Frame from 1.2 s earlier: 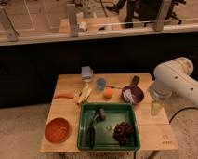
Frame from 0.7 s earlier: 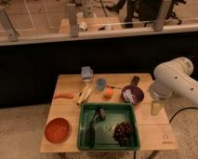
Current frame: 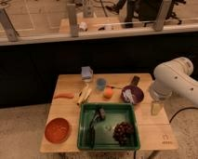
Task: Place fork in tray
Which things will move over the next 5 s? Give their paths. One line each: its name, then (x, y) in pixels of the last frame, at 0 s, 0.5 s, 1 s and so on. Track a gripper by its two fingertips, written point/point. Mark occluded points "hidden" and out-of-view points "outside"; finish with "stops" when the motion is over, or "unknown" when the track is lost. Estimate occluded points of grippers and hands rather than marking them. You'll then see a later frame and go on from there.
robot's right gripper: (153, 114)/(147, 92) (153, 114)/(147, 92) (148, 104)/(144, 84) (138, 86)/(136, 69) (138, 86)/(136, 69) (127, 85)/(125, 69) (122, 85)/(121, 69) (121, 85)/(121, 69) (120, 88)/(119, 72) (116, 90)/(116, 74) (115, 92)/(115, 77)

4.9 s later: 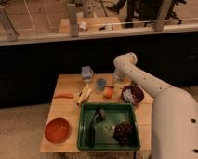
fork with red handle: (115, 88) (115, 88) (115, 88) (115, 90) (115, 88) (119, 79) (120, 80) (121, 81) (118, 84) (118, 87) (118, 96)
orange peach: (108, 93) (108, 93) (107, 92) (111, 100) (108, 97) (111, 99) (113, 98) (115, 98) (114, 98) stops
robot's right gripper: (115, 92)/(115, 77) (115, 94)/(114, 79) (114, 94)/(114, 84) (114, 90)/(114, 88) (115, 87)/(115, 86) (118, 79)/(118, 78) (120, 78)/(120, 77) (120, 78)/(120, 76) (118, 84)/(118, 83) (119, 86)/(118, 84) (118, 92)/(117, 90)

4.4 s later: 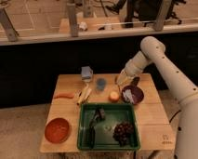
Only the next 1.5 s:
fork with red handle: (118, 85) (118, 94) (118, 104) (118, 114)
robot's right gripper: (119, 85)/(118, 83) (118, 90)/(117, 88) (117, 104)/(116, 102) (118, 114)/(114, 105)

